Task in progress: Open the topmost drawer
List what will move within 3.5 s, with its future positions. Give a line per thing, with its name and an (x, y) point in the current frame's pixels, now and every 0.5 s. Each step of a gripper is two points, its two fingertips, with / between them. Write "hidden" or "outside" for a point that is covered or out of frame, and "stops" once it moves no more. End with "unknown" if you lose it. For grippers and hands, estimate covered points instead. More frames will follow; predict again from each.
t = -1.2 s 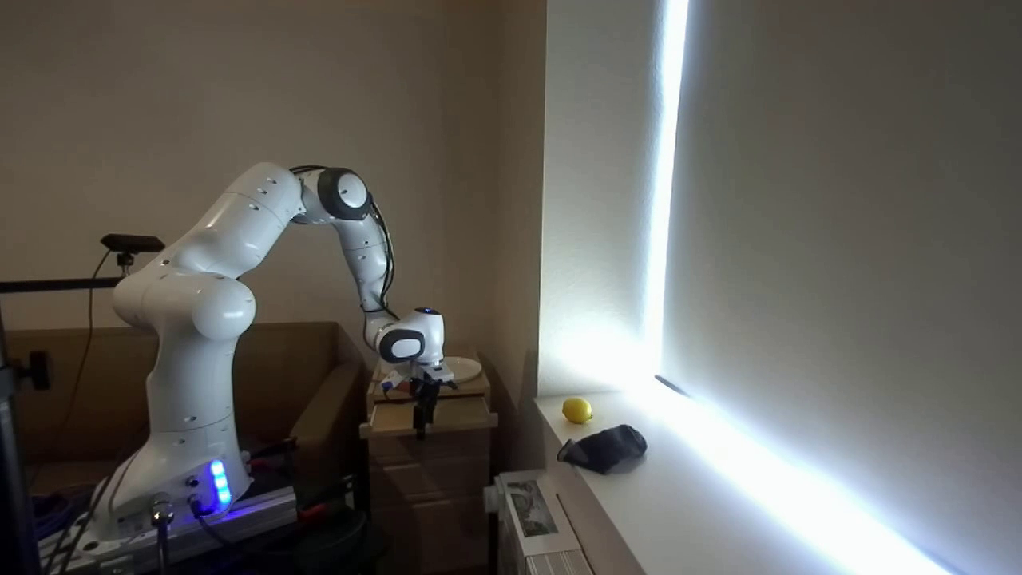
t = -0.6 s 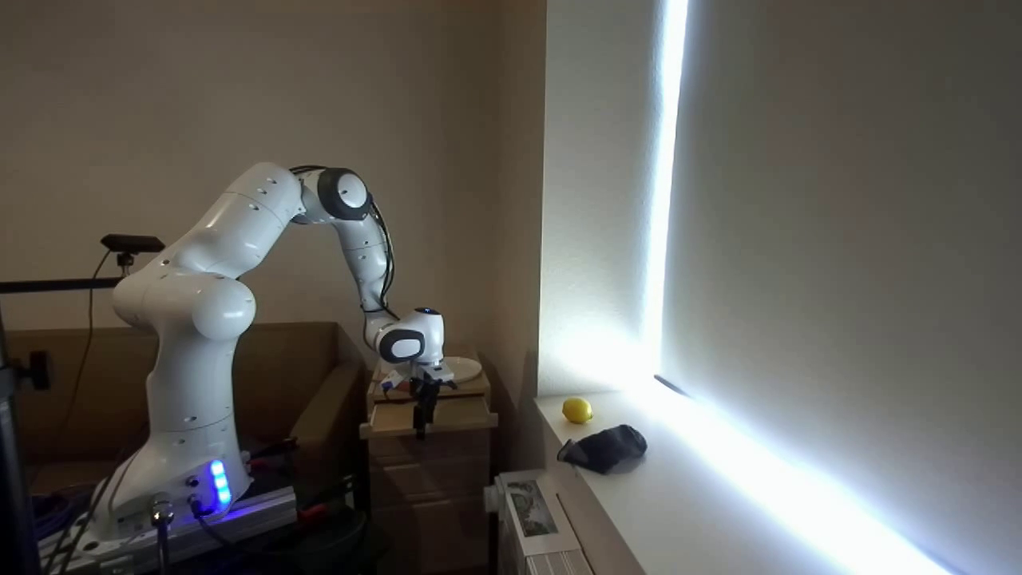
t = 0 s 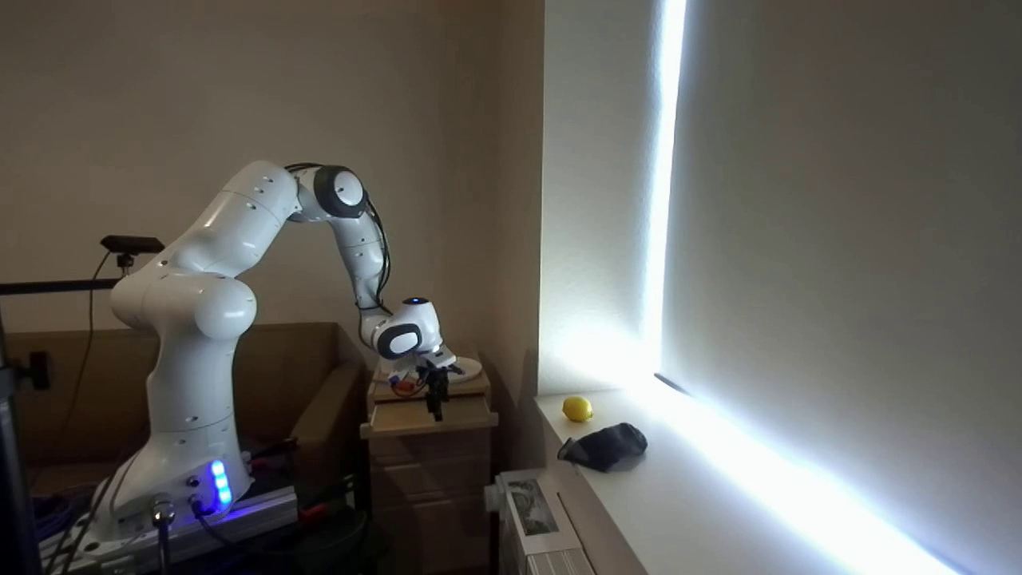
wooden drawer: (428, 414) (428, 414) (428, 414) (428, 414) (428, 415) (429, 420) (430, 428) (431, 436)
gripper: (440, 420)/(445, 402) (438, 422)/(443, 405) (437, 427)/(440, 410) (437, 436)/(440, 418) (439, 442)/(442, 424) (440, 447)/(444, 430) (438, 457)/(446, 442) (435, 464)/(447, 450)

